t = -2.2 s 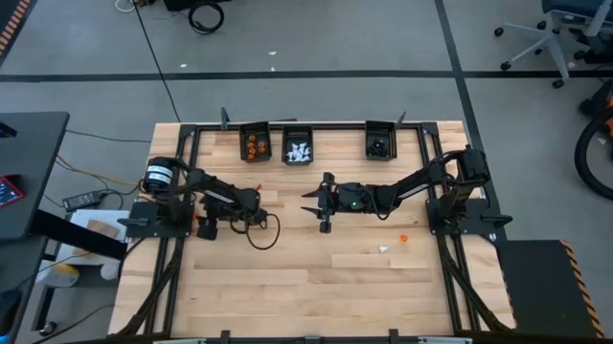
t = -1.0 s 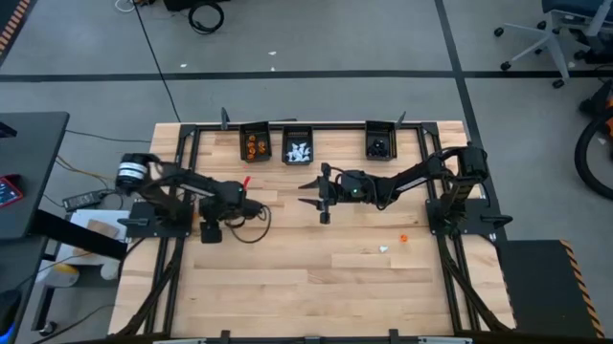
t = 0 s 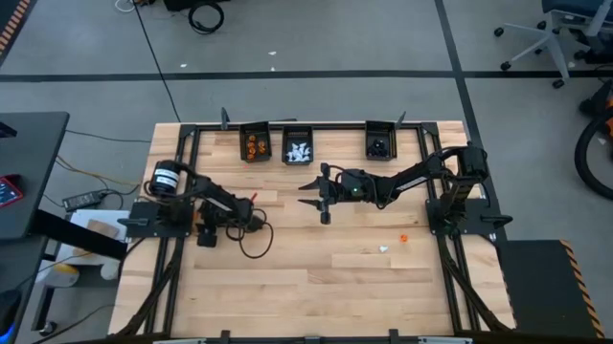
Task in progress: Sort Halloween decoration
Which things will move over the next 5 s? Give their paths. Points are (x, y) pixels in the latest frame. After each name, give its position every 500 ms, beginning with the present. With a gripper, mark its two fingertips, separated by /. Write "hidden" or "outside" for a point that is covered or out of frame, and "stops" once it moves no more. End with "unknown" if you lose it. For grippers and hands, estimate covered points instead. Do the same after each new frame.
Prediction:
small orange pumpkin: (197, 217) hidden hidden hidden hidden (199, 228) stops
robot's left gripper: (199, 213)/(197, 223) (206, 197)/(205, 207) (197, 207)/(197, 217) (194, 208)/(195, 218) (212, 219)/(213, 228) (198, 220)/(198, 231) (191, 225)/(193, 236) (208, 235)/(210, 245) (195, 226)/(195, 238) (192, 228)/(192, 239) (192, 231)/(192, 236)

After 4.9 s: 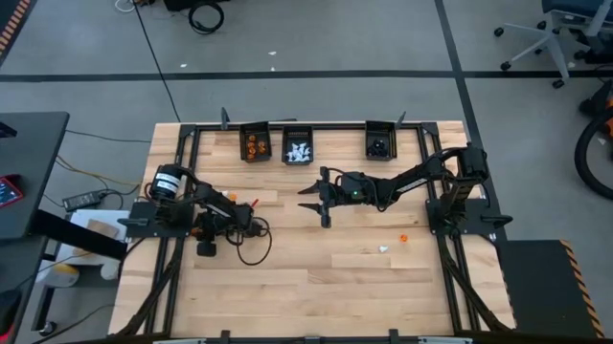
robot's left gripper: (192, 230)/(192, 237) (198, 231)/(198, 234) (204, 225)/(204, 226) (208, 222)/(208, 222) (229, 205)/(229, 205) (228, 210)/(229, 215) (219, 216)/(224, 223) (222, 211)/(228, 217) (221, 215)/(225, 219) (225, 215)/(227, 218) (231, 214)/(233, 216)

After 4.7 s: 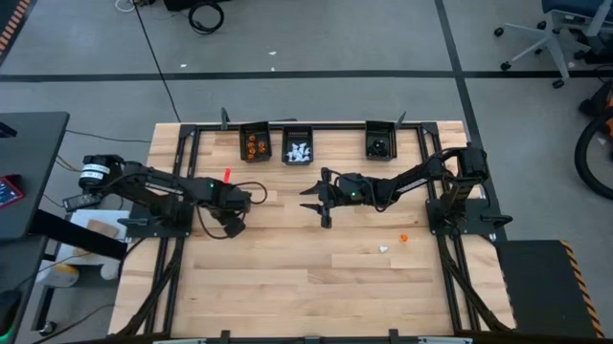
robot's left gripper: (227, 215)/(229, 217) (236, 213)/(238, 215) (252, 189)/(254, 191) (256, 150)/(258, 152) (255, 149)/(255, 150) (253, 169)/(253, 169) (249, 204)/(248, 209) (249, 205)/(249, 214) (250, 209)/(250, 214) (255, 210)/(255, 210) (272, 200)/(272, 200)
robot's right gripper: (300, 205)/(300, 194) (300, 205)/(300, 194) (300, 205)/(300, 194) (300, 205)/(300, 194) (299, 205)/(300, 194) (300, 205)/(300, 194) (300, 205)/(300, 195) (300, 204)/(300, 194) (300, 204)/(301, 193) (307, 196)/(308, 185) (319, 186)/(322, 175)

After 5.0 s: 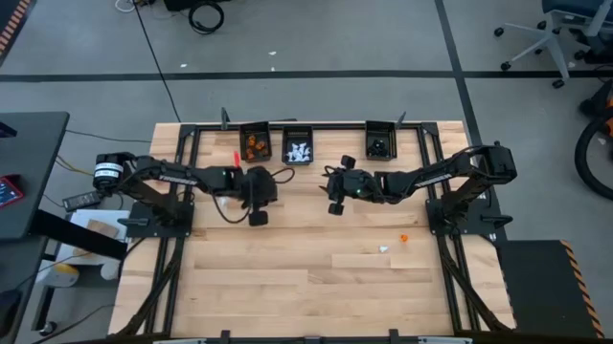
robot's left gripper: (272, 200)/(272, 200) (294, 186)/(294, 186) (326, 167)/(326, 167) (345, 156)/(345, 156) (367, 147)/(367, 147) (372, 148)/(372, 148) (374, 144)/(374, 144) (374, 144)/(374, 144) (361, 144)/(361, 144) (335, 155)/(335, 155) (300, 176)/(300, 176)
robot's right gripper: (319, 186)/(322, 175) (337, 176)/(342, 167) (354, 174)/(359, 166) (369, 157)/(377, 150) (377, 148)/(386, 141) (375, 154)/(383, 146) (375, 153)/(384, 145) (375, 153)/(383, 145) (368, 171)/(374, 161) (362, 204)/(363, 193) (374, 232)/(375, 222)

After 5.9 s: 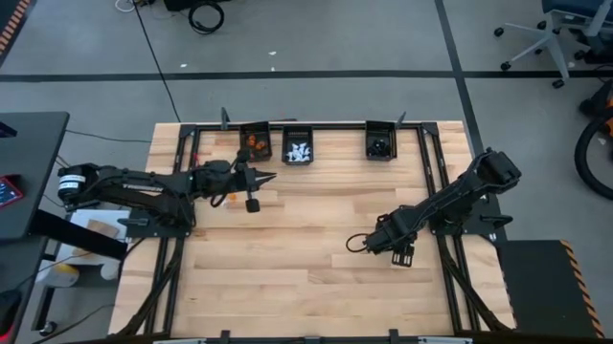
robot's left gripper: (276, 176)/(276, 176) (275, 175)/(276, 176) (275, 172)/(276, 179) (274, 173)/(276, 179) (274, 174)/(275, 180) (272, 176)/(273, 182) (267, 178)/(268, 184) (261, 182)/(263, 188) (248, 175)/(250, 181) (240, 174)/(242, 180) (238, 169)/(241, 174)
robot's right gripper: (406, 248)/(408, 235) (409, 248)/(409, 235) (404, 247)/(403, 237) (404, 246)/(404, 240) (398, 244)/(397, 237) (372, 233)/(372, 226) (335, 212)/(336, 206) (296, 201)/(296, 194) (261, 176)/(262, 169) (247, 153)/(250, 147) (256, 149)/(260, 145)

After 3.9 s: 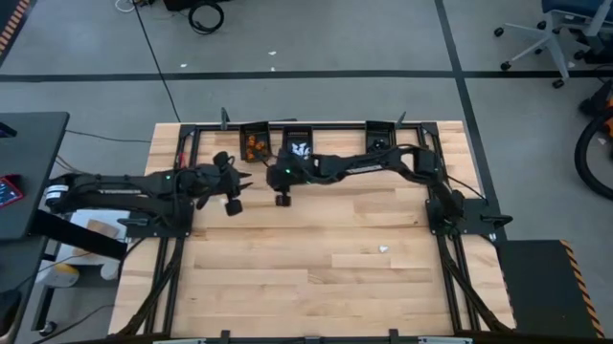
robot's left gripper: (251, 177)/(253, 183) (242, 176)/(244, 181) (237, 168)/(240, 174) (241, 170)/(244, 175) (241, 170)/(244, 175) (241, 170)/(244, 176) (241, 171)/(244, 176) (247, 185)/(248, 190) (248, 190)/(250, 194) (238, 187)/(241, 192) (234, 191)/(238, 201)
robot's right gripper: (267, 183)/(268, 177) (247, 158)/(250, 152) (256, 150)/(260, 145) (259, 151)/(263, 147) (257, 154)/(262, 147) (248, 153)/(252, 144) (247, 192)/(249, 182) (280, 202)/(281, 191) (301, 213)/(303, 203) (306, 208)/(308, 197) (306, 209)/(307, 198)

